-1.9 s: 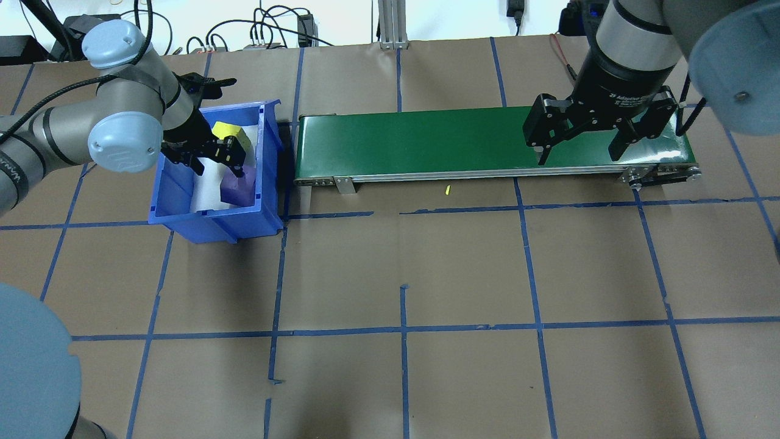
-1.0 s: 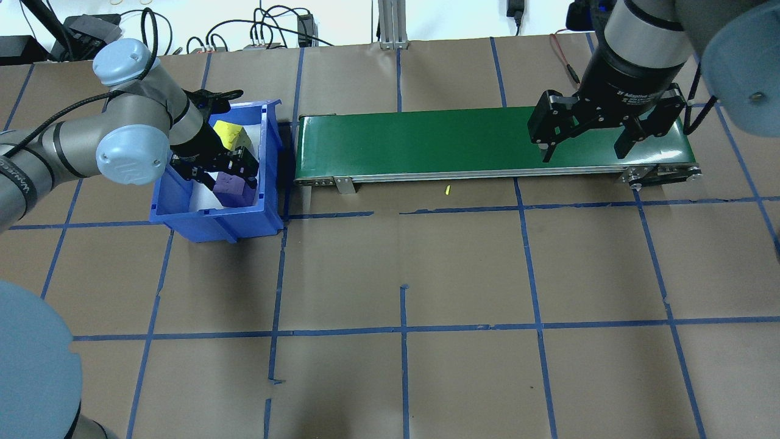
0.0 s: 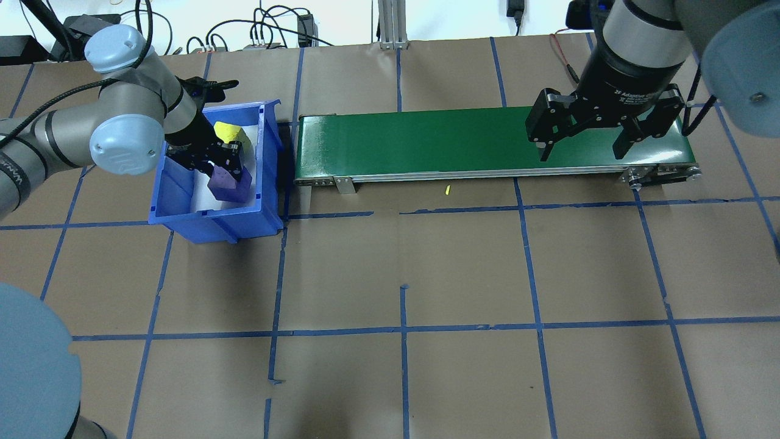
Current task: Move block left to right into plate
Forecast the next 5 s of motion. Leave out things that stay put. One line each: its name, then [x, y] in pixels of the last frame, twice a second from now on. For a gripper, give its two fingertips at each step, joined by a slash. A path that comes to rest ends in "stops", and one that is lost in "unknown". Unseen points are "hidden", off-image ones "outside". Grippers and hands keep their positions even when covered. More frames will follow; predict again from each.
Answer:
purple block: [229, 182] [218, 163] [228, 134] [285, 132] [328, 132] [336, 135] [351, 134] [366, 134] [383, 133] [399, 133] [415, 132]
robot's left gripper: [224, 178]/[234, 178] [208, 158]/[219, 158] [220, 129]/[232, 128] [296, 119]/[307, 118] [307, 129]/[347, 122] [300, 122]/[344, 114] [246, 104]/[292, 96] [204, 105]/[248, 105] [203, 118]/[244, 120] [218, 141]/[236, 142] [214, 133]/[229, 134]
robot's right gripper: [545, 155]/[614, 153] [553, 155]/[623, 150] [550, 155]/[620, 152] [549, 156]/[619, 153] [550, 158]/[620, 155] [552, 154]/[618, 147] [526, 125]/[582, 123] [489, 103]/[536, 112] [470, 102]/[513, 116] [462, 113]/[503, 129] [462, 116]/[503, 132]

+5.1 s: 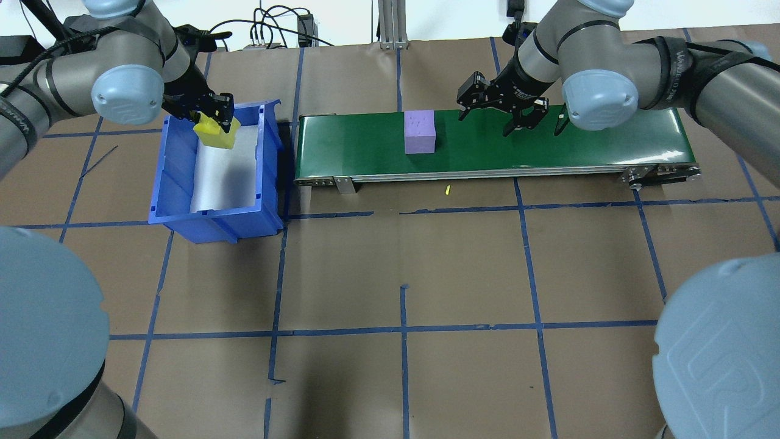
purple block: [419, 132] [435, 131] [452, 130] [468, 130] [484, 130] [515, 125] [660, 112] hidden hidden hidden hidden
yellow block: [217, 128] [237, 125] [290, 130] [322, 125] [317, 123] [319, 135] [328, 136] [341, 135] [357, 135] [373, 134] [388, 134]
robot's left gripper: [210, 128]/[225, 129] [229, 121]/[246, 123] [290, 130]/[307, 131] [317, 125]/[335, 125] [310, 120]/[327, 121] [298, 135]/[339, 133] [287, 120]/[333, 116] [233, 106]/[290, 101] [176, 130]/[241, 129] [170, 143]/[234, 142] [158, 140]/[224, 139]
robot's right gripper: [462, 116]/[503, 132] [462, 116]/[502, 131] [462, 112]/[502, 126] [460, 114]/[500, 126] [471, 129]/[490, 134] [507, 134]/[519, 133] [635, 118]/[649, 110] outside outside outside outside

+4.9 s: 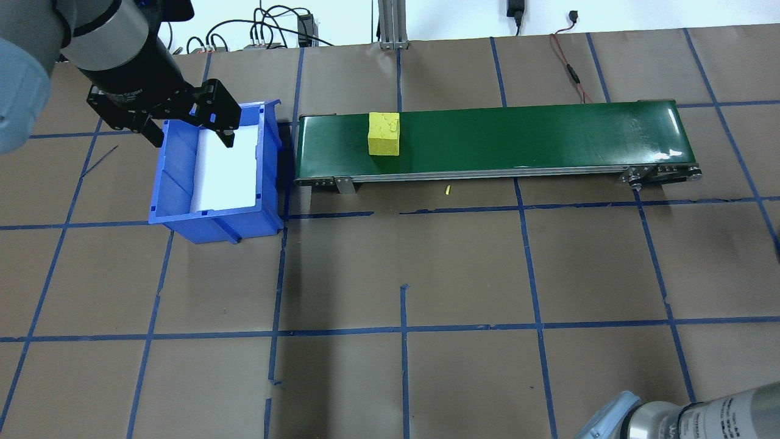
yellow block: [384, 134] [400, 133] [416, 133] [432, 132] [448, 131] [463, 130] [480, 130] [496, 130] [514, 132] [579, 120] hidden
robot's right gripper: outside [711, 171]/[756, 153] [587, 145]/[633, 139] [526, 119]/[568, 126] [489, 116]/[529, 128] [486, 117]/[526, 130] [486, 113]/[525, 125] [486, 113]/[525, 126] [502, 135]/[514, 138] [554, 123]/[562, 122] [727, 166]/[736, 162]

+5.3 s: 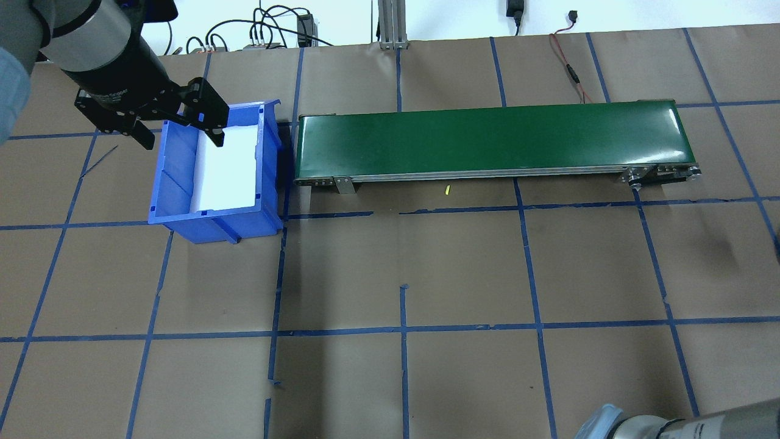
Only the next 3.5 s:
robot's right gripper: outside outside outside outside outside [670, 172]/[730, 161] [577, 166]/[640, 157] [527, 185]/[589, 174]

